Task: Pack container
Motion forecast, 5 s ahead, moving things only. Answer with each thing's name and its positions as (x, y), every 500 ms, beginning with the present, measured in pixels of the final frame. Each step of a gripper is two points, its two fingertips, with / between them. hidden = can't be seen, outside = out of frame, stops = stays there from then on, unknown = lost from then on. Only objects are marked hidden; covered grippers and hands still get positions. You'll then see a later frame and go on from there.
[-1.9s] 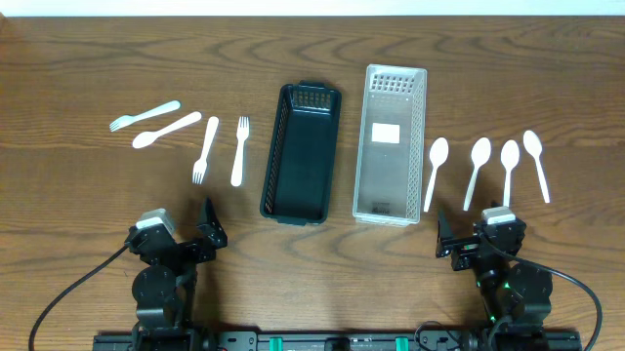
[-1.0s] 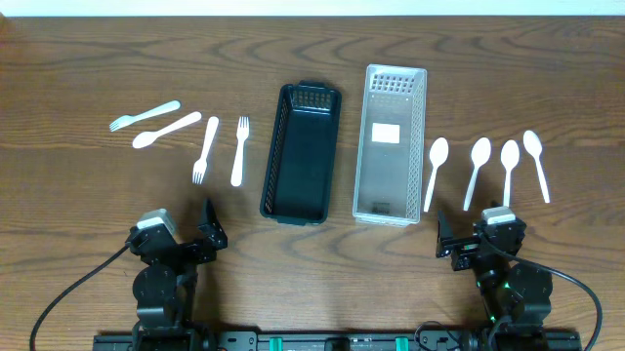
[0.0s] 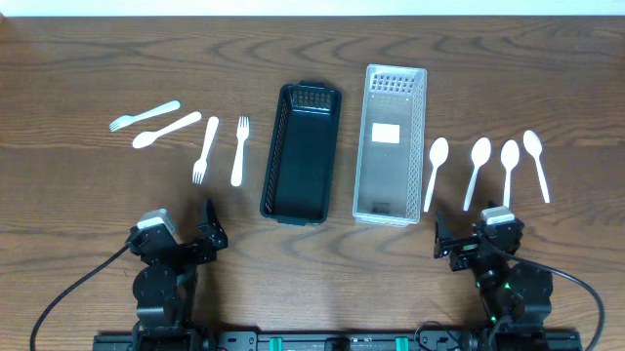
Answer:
white plastic spoon: (477, 173) (477, 173) (477, 173) (477, 173) (477, 173) (479, 150) (482, 128) (448, 120) (408, 143) (384, 157) (384, 157)
robot's left gripper: (163, 215)/(209, 202) (181, 215)/(226, 207) (178, 171)/(225, 160) (150, 166)/(197, 151) stops
robot's right gripper: (436, 212)/(486, 202) (437, 200)/(484, 195) (445, 134)/(495, 137) (474, 153)/(507, 164) (472, 166)/(495, 174) (474, 169)/(485, 173) (488, 158)/(488, 159) (426, 115)/(426, 115) (379, 140)/(389, 142) (475, 103)/(500, 108) (506, 173)/(526, 180)

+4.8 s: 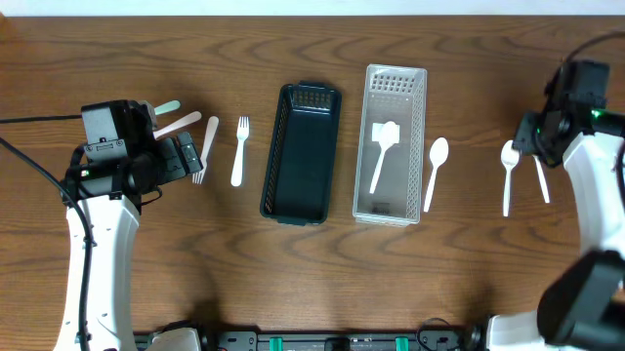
white plastic spoon: (509, 176) (508, 177) (497, 175) (446, 163) (396, 151) (385, 155) (385, 155) (385, 155) (385, 155) (385, 155) (378, 155)
white plastic spoon: (537, 165) (537, 165) (537, 165) (537, 165) (537, 165) (537, 165) (537, 165) (538, 165) (538, 168) (487, 111) (404, 134)
robot's right gripper: (521, 144)/(545, 151) (498, 177)/(515, 183) (506, 177)/(507, 177) (479, 108)/(479, 108) (386, 131)/(396, 133) (458, 96)/(480, 100) (548, 155)/(571, 162) (533, 167)/(551, 172) (537, 173)/(540, 173) (495, 109)/(497, 110) (380, 135)/(390, 137)

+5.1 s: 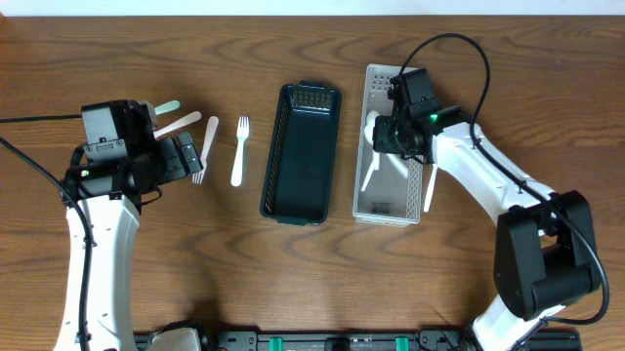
white plastic spoon: (386, 143) (370, 145) stops
white plastic spoon: (435, 173) (435, 173) (435, 173) (436, 173) (439, 172) (447, 150) (426, 134) (384, 163) (383, 172) stops
robot's left gripper: (148, 166)/(195, 151) (148, 166)/(195, 151) (148, 166)/(195, 151) (148, 166)/(196, 151) (148, 166)/(196, 151) (148, 166)/(196, 151) (148, 166)/(196, 151) (148, 166)/(196, 151) (152, 173)/(195, 156) (153, 140)/(194, 137) (196, 145)/(225, 149)
robot's right gripper: (375, 137)/(393, 139) (458, 107)/(488, 114) (442, 154)/(463, 162) (430, 165)/(445, 172) (435, 167)/(443, 170) (454, 142)/(456, 143) (417, 126)/(418, 126) (380, 126)/(405, 129) (503, 122)/(537, 144) (503, 140)/(540, 166) (503, 140)/(540, 167)

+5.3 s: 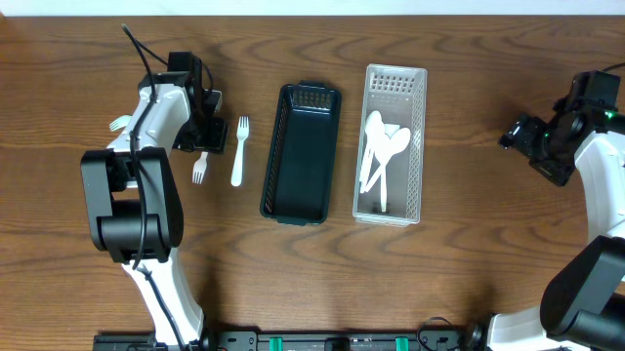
white plastic fork: (205, 151) (205, 151) (208, 154) (211, 158) (211, 158) (211, 157) (210, 147) (210, 137) (305, 117) (317, 156) (317, 159)
robot's left gripper: (196, 146)/(221, 150) (201, 149)/(219, 152) (205, 154)/(214, 156) (191, 121)/(198, 122) (199, 168)/(214, 169) (200, 177)/(219, 178) (204, 181)/(215, 181) (203, 164)/(213, 165) (296, 145)/(306, 148) (283, 156)/(316, 162) (206, 125)/(246, 128)

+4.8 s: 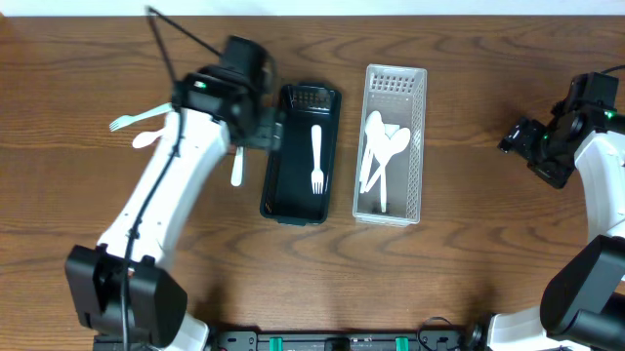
white plastic fork: (240, 151) (240, 151) (240, 151) (237, 151) (234, 157) (273, 138) (293, 158) (292, 166) stops
robot's left gripper: (225, 130)/(266, 134) (214, 123)/(247, 128) (225, 140)/(247, 142) (235, 145)/(238, 145) (233, 155)/(235, 155) (266, 128)/(268, 129) (295, 144)/(307, 147) (209, 104)/(245, 105) (130, 106)/(157, 116) (140, 132)/(161, 146) (135, 132)/(154, 146)

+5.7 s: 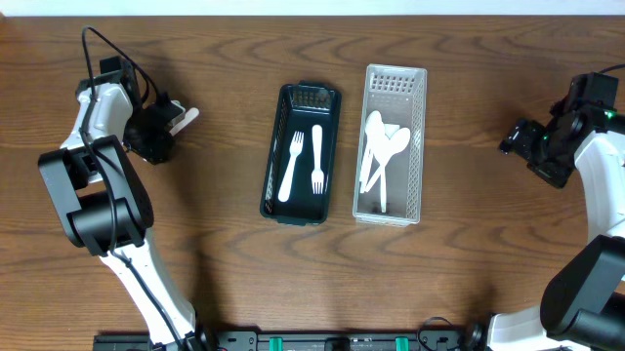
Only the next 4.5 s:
white plastic spoon: (170, 132) (191, 118) (212, 104) (235, 98) (270, 125) (291, 143) stops
robot's left gripper: (148, 149)/(165, 160) (157, 154)/(168, 157) (170, 146)/(182, 148) (239, 130)/(253, 132) (283, 157)/(296, 159) (249, 128)/(282, 127) (115, 118)/(147, 99) (107, 133)/(134, 124) (102, 116)/(127, 127) (104, 116)/(126, 128)

